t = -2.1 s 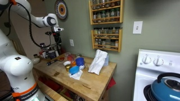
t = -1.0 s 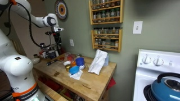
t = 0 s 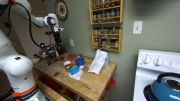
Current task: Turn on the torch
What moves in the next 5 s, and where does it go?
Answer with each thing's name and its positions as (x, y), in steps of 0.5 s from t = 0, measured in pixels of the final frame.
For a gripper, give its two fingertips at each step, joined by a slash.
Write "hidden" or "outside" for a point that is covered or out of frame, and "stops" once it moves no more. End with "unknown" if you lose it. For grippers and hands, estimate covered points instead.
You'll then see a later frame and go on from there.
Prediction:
gripper: (61, 46)/(58, 45) (61, 46)/(58, 45) (60, 46)/(57, 45) (60, 45)/(56, 45) (51, 49)/(47, 49) (52, 50)/(47, 50) (48, 54)/(44, 54) (47, 58)/(46, 58) (48, 61)/(48, 61) (50, 60)/(50, 60) (50, 61)/(50, 61)

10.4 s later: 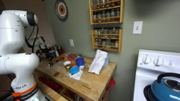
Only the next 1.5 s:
gripper: (51, 60)/(51, 60) (51, 59)/(51, 59) (50, 54)/(49, 54) (49, 49)/(45, 50)

